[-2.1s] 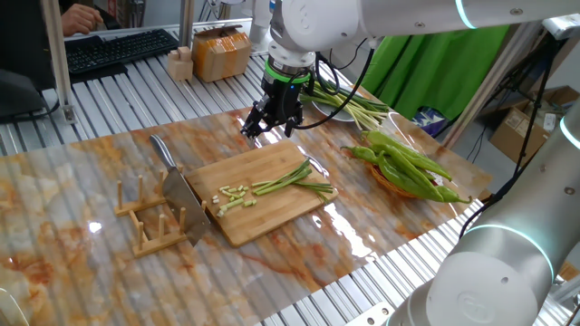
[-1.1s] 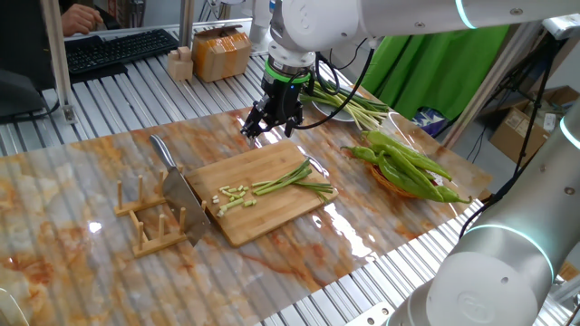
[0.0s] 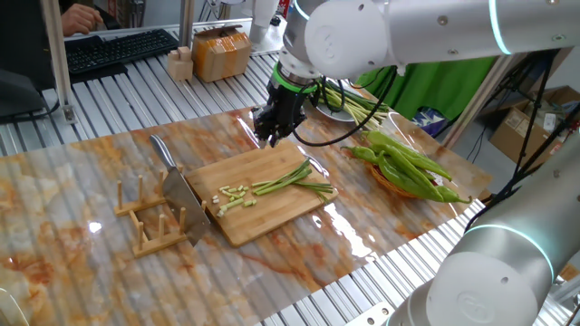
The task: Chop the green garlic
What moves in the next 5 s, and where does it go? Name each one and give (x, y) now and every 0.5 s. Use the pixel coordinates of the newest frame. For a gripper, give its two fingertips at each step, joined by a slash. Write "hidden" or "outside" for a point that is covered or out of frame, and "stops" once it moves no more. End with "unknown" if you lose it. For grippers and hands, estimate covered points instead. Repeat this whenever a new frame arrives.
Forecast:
gripper: (258, 145)/(273, 144) (263, 147)/(263, 147) (256, 151)/(256, 151) (247, 158)/(247, 158) (238, 166)/(238, 166) (230, 169)/(230, 169) (227, 172)/(227, 172) stops

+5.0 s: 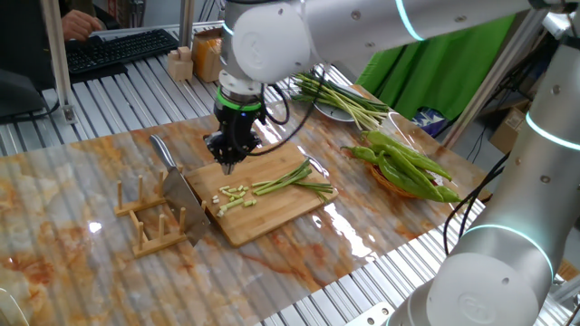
gripper: (225, 173)/(225, 173) (216, 177)/(216, 177) (211, 178)/(212, 178) (196, 180)/(211, 179) (188, 185)/(206, 185) (184, 188)/(201, 189) (179, 192)/(196, 193) (177, 197)/(194, 197) (179, 201)/(187, 201) stops

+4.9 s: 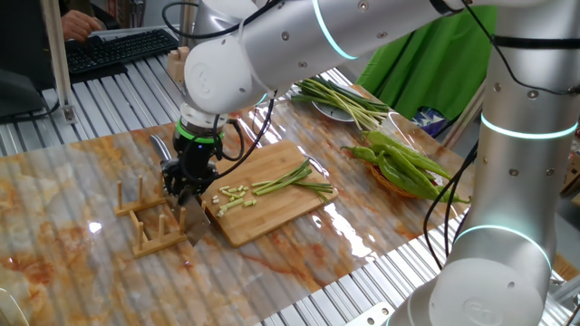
steel cleaver: (181, 193) (181, 193) (181, 193) (181, 193) (181, 194) (179, 195) (174, 190) (173, 188) (173, 180) (177, 163) (186, 146)
gripper: (177, 204)/(186, 204) (178, 206)/(186, 206) (177, 211)/(186, 211) (177, 213)/(186, 213) (177, 213)/(184, 213) (178, 213)/(179, 213) (174, 208)/(175, 208) (170, 203)/(171, 203) (170, 195)/(171, 195) (174, 181)/(175, 181) (183, 165)/(184, 165)

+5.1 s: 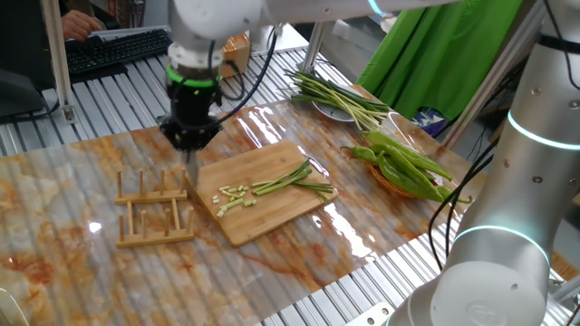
steel cleaver: (188, 143) (205, 136) (219, 132) (234, 131) (236, 132) (235, 133) (235, 133) (243, 135) (256, 140) (261, 152) (262, 160)
gripper: (187, 161)/(187, 161) (206, 151)/(206, 151) (221, 147)/(222, 147) (236, 147)/(237, 147) (236, 147)/(237, 147) (237, 147)/(237, 147) (236, 147)/(237, 147) (243, 149)/(244, 149) (259, 159)/(260, 159) (263, 170)/(263, 170) (263, 175)/(263, 175)

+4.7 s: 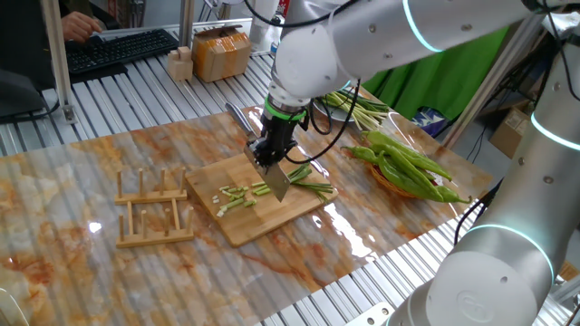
steel cleaver: (262, 157) (263, 162) (262, 164) (262, 166) (262, 168) stops
gripper: (263, 172)/(263, 172) (263, 178)/(264, 178) (263, 180)/(263, 180) (262, 183)/(262, 183) (262, 186)/(262, 186) (262, 186)/(262, 186) (261, 185)/(261, 185) (263, 182)/(263, 182) (260, 186)/(260, 186) stops

